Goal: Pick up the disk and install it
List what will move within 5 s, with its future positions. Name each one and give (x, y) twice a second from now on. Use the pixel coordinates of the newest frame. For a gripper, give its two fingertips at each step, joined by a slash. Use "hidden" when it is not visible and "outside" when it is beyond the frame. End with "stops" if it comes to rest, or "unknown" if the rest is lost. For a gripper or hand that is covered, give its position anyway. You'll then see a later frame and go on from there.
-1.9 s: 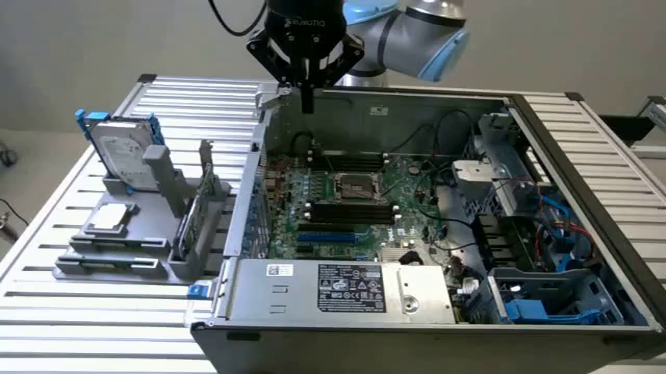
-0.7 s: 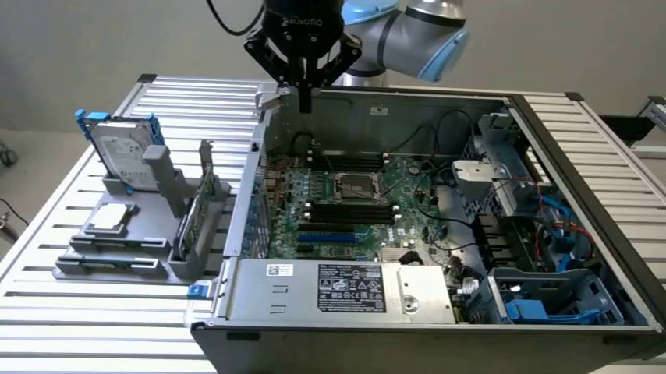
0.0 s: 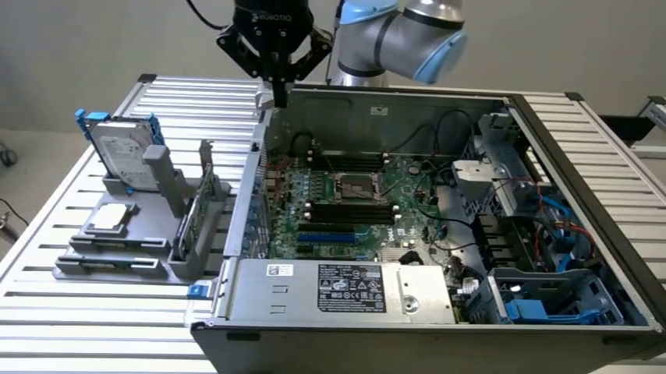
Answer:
gripper: (283, 109)/(283, 109) (266, 106)/(266, 106) (250, 102)/(250, 102) (234, 98)/(234, 98) (220, 93)/(219, 93) (206, 87)/(206, 87) (191, 83)/(191, 83) (177, 81)/(176, 81) (162, 81)/(161, 81) (147, 81)/(146, 81) (131, 82)/(131, 82)

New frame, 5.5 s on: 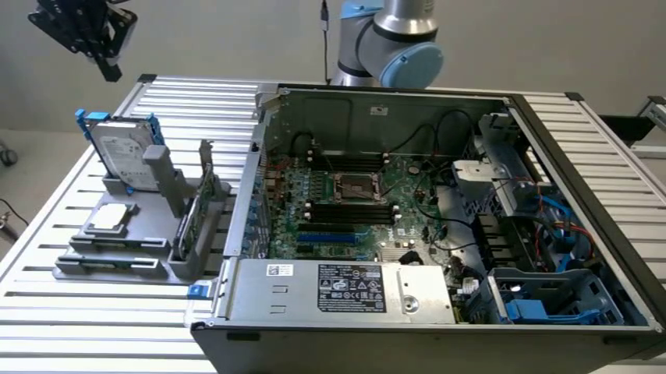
gripper: (116, 82)/(116, 82) (101, 83)/(100, 83) (95, 83)/(95, 83) (95, 83)/(95, 83) (95, 83)/(95, 83) (94, 84)/(94, 84) (91, 85)/(91, 85) stops

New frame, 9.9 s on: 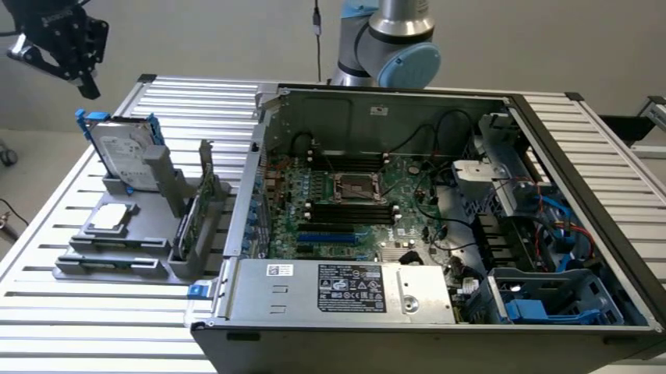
gripper: (95, 100)/(94, 100) (95, 100)/(95, 101) (97, 99)/(93, 102) (100, 95)/(90, 106) (100, 96)/(91, 106) (100, 97)/(92, 107) (99, 98)/(92, 109) (98, 102)/(91, 113) (98, 106)/(91, 117) (100, 111)/(94, 122) (103, 115)/(97, 126)

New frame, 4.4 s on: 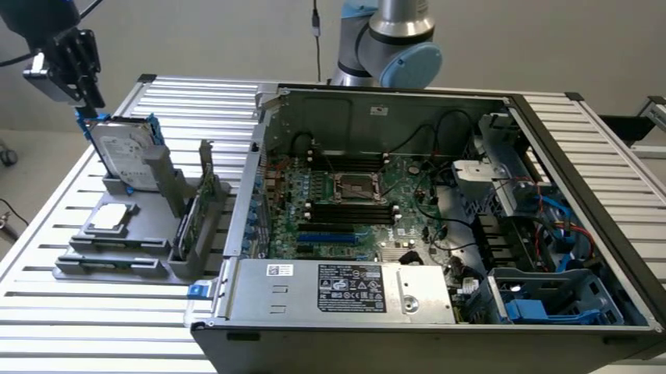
gripper: (100, 110)/(93, 121) (103, 115)/(97, 125) (105, 118)/(99, 129) (102, 113)/(96, 123) (101, 110)/(95, 120) (102, 107)/(93, 123) (103, 110)/(92, 128) (105, 114)/(93, 133) (108, 119)/(95, 138) (111, 123)/(98, 142) (112, 125)/(99, 144)

